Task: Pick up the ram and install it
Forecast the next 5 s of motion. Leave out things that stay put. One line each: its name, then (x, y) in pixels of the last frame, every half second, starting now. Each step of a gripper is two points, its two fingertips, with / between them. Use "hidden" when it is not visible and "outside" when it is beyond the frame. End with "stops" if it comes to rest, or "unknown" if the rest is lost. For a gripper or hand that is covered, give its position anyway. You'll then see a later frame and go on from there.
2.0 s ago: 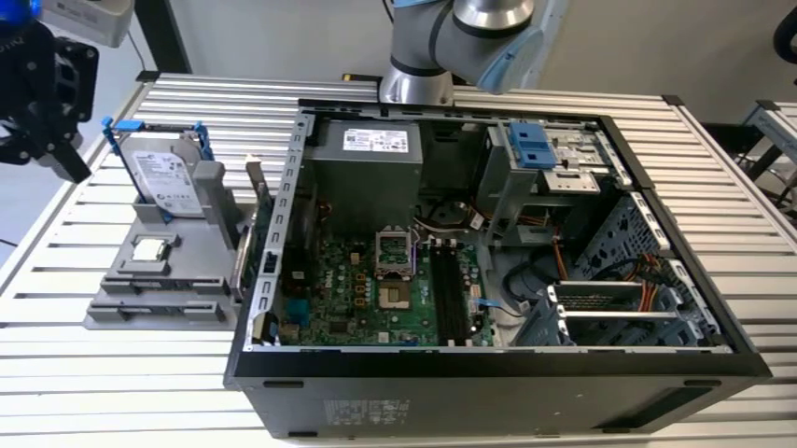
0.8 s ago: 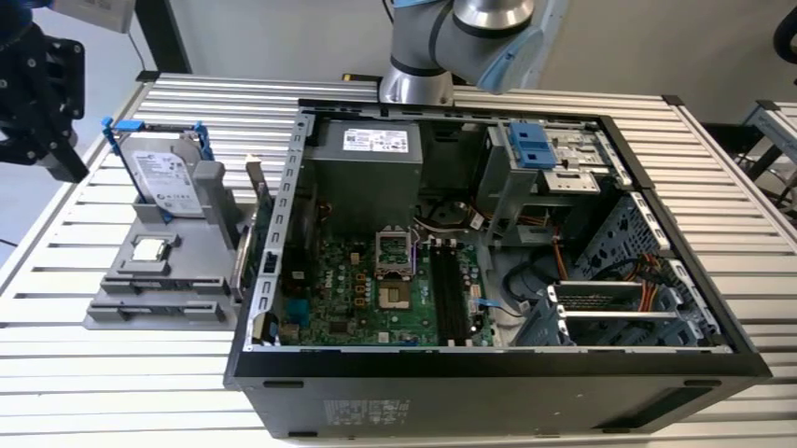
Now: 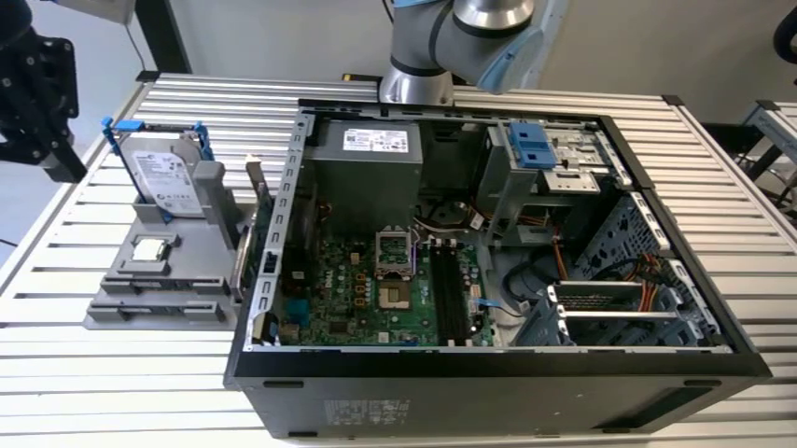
gripper: (71, 175)/(71, 175) (74, 176)/(74, 176) (78, 176)/(78, 176) (78, 176)/(78, 176) (78, 176)/(78, 176) (83, 150)/(61, 192) (87, 131)/(48, 205) stops

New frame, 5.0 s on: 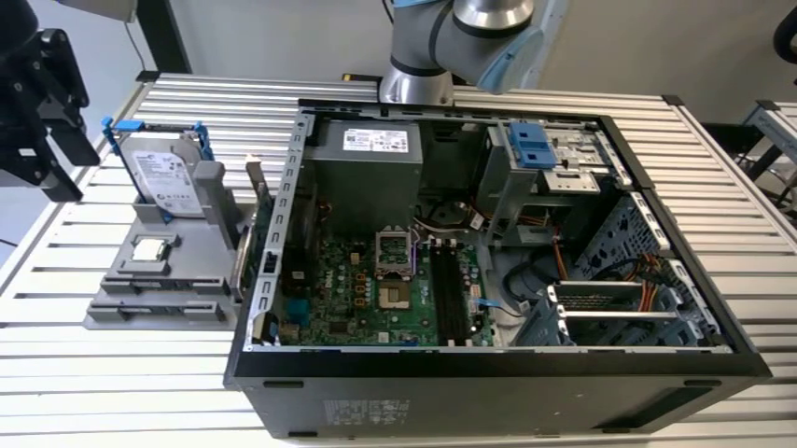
gripper: (89, 135)/(51, 209) (92, 140)/(55, 213) (98, 146)/(58, 219) (105, 152)/(60, 225) (107, 155)/(61, 228) (108, 155)/(62, 228) (109, 158)/(64, 231) (112, 162)/(67, 235) (114, 167)/(71, 240) (117, 172)/(75, 244) (120, 177)/(78, 249)

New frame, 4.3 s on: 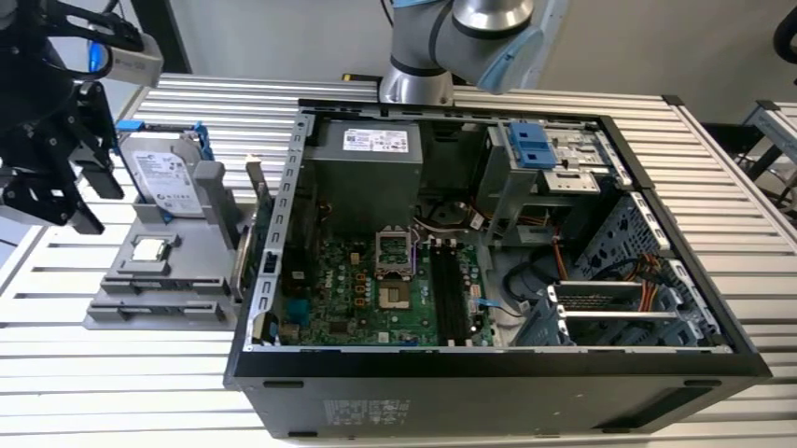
gripper: (116, 170)/(73, 243) (119, 175)/(77, 247) (121, 179)/(80, 251) (123, 183)/(83, 254) (125, 186)/(85, 257) (126, 188)/(87, 259) (126, 188)/(87, 259) (127, 190)/(88, 261) (129, 194)/(91, 265) stops

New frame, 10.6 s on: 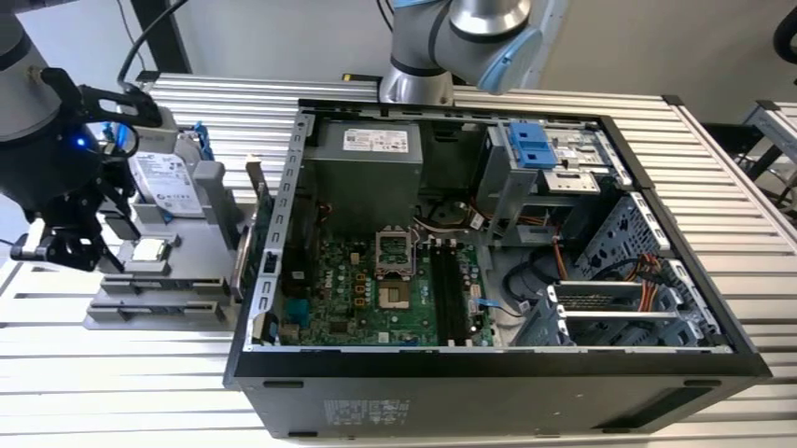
gripper: (132, 214)/(97, 284) (136, 216)/(102, 286) (137, 218)/(104, 287) (137, 218)/(105, 287) (138, 221)/(105, 290) (138, 224)/(106, 293) (140, 226)/(107, 295) (141, 228)/(109, 297) (143, 232)/(112, 301) (146, 237)/(116, 305) (149, 242)/(120, 310)

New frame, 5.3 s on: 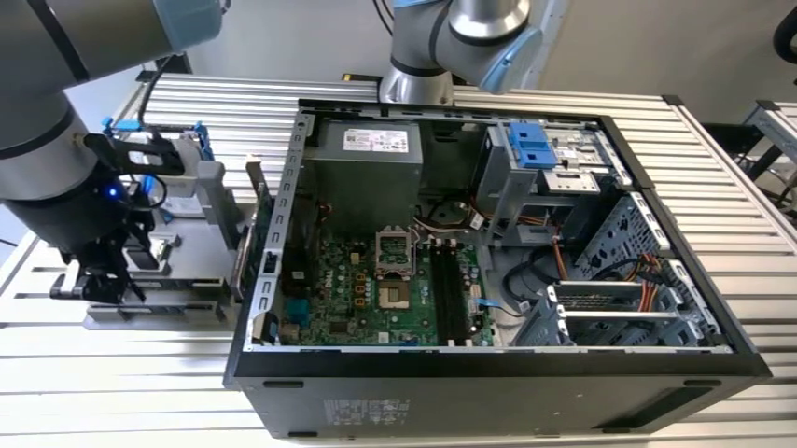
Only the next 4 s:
gripper: (150, 246)/(121, 314) (152, 253)/(123, 322) (154, 259)/(126, 328) (157, 264)/(130, 333) (160, 269)/(134, 337) stops

